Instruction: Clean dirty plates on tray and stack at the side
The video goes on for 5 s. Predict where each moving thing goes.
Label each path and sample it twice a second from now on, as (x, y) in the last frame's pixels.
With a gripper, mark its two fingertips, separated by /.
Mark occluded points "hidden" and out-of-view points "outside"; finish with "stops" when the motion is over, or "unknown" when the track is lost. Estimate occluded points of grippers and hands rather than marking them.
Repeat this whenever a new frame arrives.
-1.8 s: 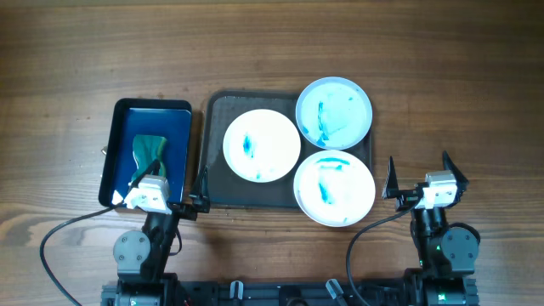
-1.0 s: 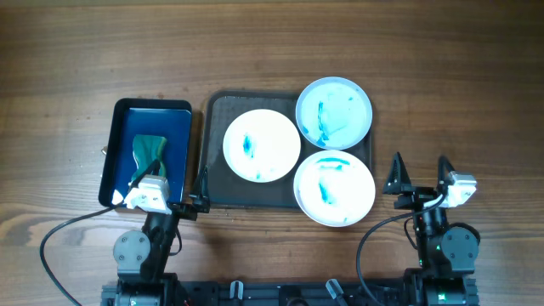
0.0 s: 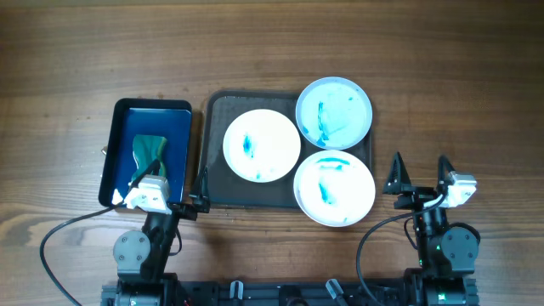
robot's right gripper: (398, 154)/(440, 156) (398, 154)/(440, 156) (398, 154)/(440, 156) (398, 154)/(440, 156) (398, 153)/(440, 156) (398, 154)/(440, 156) (398, 154)/(440, 156) (398, 154)/(440, 156) (392, 156)/(436, 155) (388, 157)/(434, 152) (386, 157)/(433, 151)

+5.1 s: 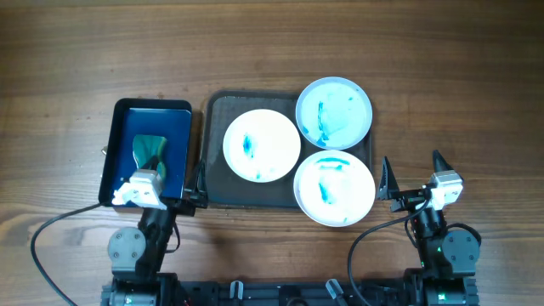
robot's left gripper: (156, 156)/(199, 160) (156, 154)/(199, 158) (153, 153)/(197, 157) (154, 153)/(197, 157) (150, 144)/(195, 141) (169, 136)/(211, 135) (139, 148)/(183, 131) (118, 153)/(162, 132) (126, 150)/(164, 136) (130, 162)/(154, 153) (146, 159)/(160, 155)
robot's right gripper: (386, 157)/(433, 151) (385, 158)/(432, 151) (384, 157)/(432, 149) (381, 136)/(429, 123) (370, 126)/(413, 114) (363, 108)/(397, 105) (312, 130)/(327, 133) (293, 140)/(301, 142) (292, 147)/(293, 147) stops

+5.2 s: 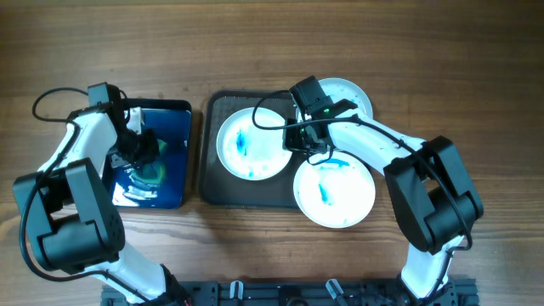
green sponge: (150, 163) (200, 153) (239, 145) (242, 148) (244, 151) (238, 152) (243, 154) (255, 152) (258, 147) (225, 133) (184, 128)
robot's left gripper: (151, 160)/(154, 159) (163, 129)/(163, 129) (242, 139)/(242, 139) (274, 138)/(274, 138) (243, 144)/(243, 144) (220, 141)/(220, 141) (273, 140)/(273, 140) (238, 151)/(238, 151) (274, 136)/(274, 136) (216, 137)/(216, 137) (174, 114)/(174, 113)

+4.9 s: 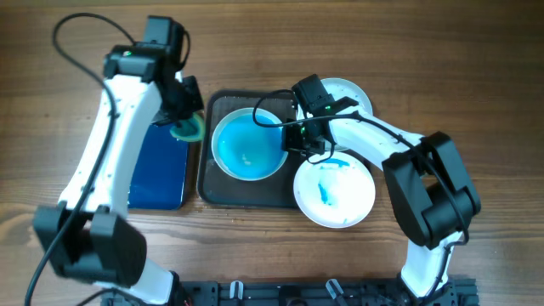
green sponge: (188, 128) (167, 128) (162, 128) (162, 128) (163, 128) (163, 128) (164, 128) (164, 128) (171, 126) (179, 123) (193, 128)
white plate with blue smear: (250, 144) (254, 121) (264, 101) (257, 121) (388, 121) (417, 132) stops
white plate with two blue smears: (334, 189) (334, 189) (334, 189) (334, 189) (334, 189) (334, 189) (334, 189) (334, 189) (306, 177) (271, 162) (249, 153)
robot's left gripper: (184, 113)/(185, 113) (158, 114)/(158, 114) (159, 115)/(159, 115) (159, 115)/(159, 115) (160, 115)/(160, 114) (160, 112)/(160, 112) (160, 113)/(160, 113) (161, 115)/(161, 115) (161, 113)/(161, 113) (165, 111)/(166, 111) (199, 116)/(199, 116)
robot's right gripper: (288, 148)/(288, 148) (297, 118)/(297, 118) (291, 101)/(292, 101) (279, 122)/(279, 122) (448, 119)/(448, 119) (435, 151)/(451, 165) (385, 172)/(405, 181) (372, 198)/(374, 199) (329, 172)/(329, 172) (284, 156)/(288, 157) (282, 149)/(291, 148)

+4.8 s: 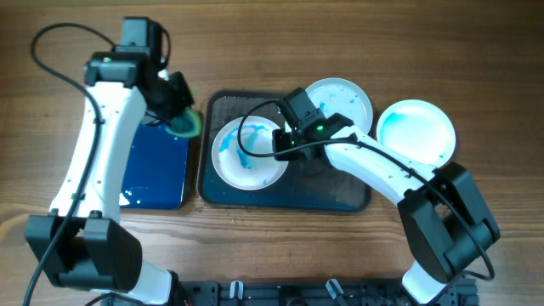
green sponge: (184, 122) (207, 138) (230, 155) (249, 149) (243, 157) (233, 161) (254, 156) (273, 155) (234, 155) (226, 140) (218, 126)
robot's left gripper: (181, 109)/(181, 109) (209, 123)/(209, 123) (234, 148)/(234, 148) (274, 146)/(274, 146) (222, 154)/(222, 154) (254, 144)/(254, 144) (233, 152)/(233, 152) (277, 143)/(277, 143) (228, 147)/(228, 147) (253, 138)/(253, 138) (217, 115)/(217, 115)
robot's right gripper: (277, 148)/(287, 147) (284, 147)/(286, 147) (283, 149)/(284, 149) (285, 146)/(285, 146) (277, 150)/(277, 150) (288, 146)/(288, 146) (282, 150)/(282, 150) (288, 144)/(288, 145) (282, 149)/(283, 149) (284, 148)/(284, 148) (290, 153)/(290, 153)

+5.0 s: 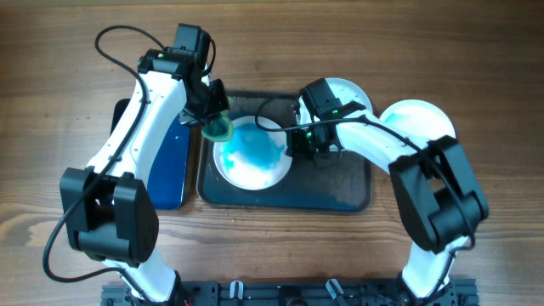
white plate with two blue smears: (252, 153) (273, 129) (296, 110) (358, 106) (420, 102) (423, 127) (416, 134) stops
pale blue stained plate: (334, 114) (334, 114) (334, 114) (334, 114) (334, 114) (334, 114) (334, 114) (326, 123) (305, 146) (296, 154) (290, 154)
robot's right gripper: (290, 153)/(290, 153) (318, 132)/(318, 131) (325, 117)/(325, 117) (315, 136)/(315, 136) (459, 126)/(459, 126) (439, 146)/(457, 164) (388, 116)/(411, 126) (353, 131)/(367, 135) (348, 150)/(349, 150) (314, 139)/(335, 134) (322, 144)/(324, 144)

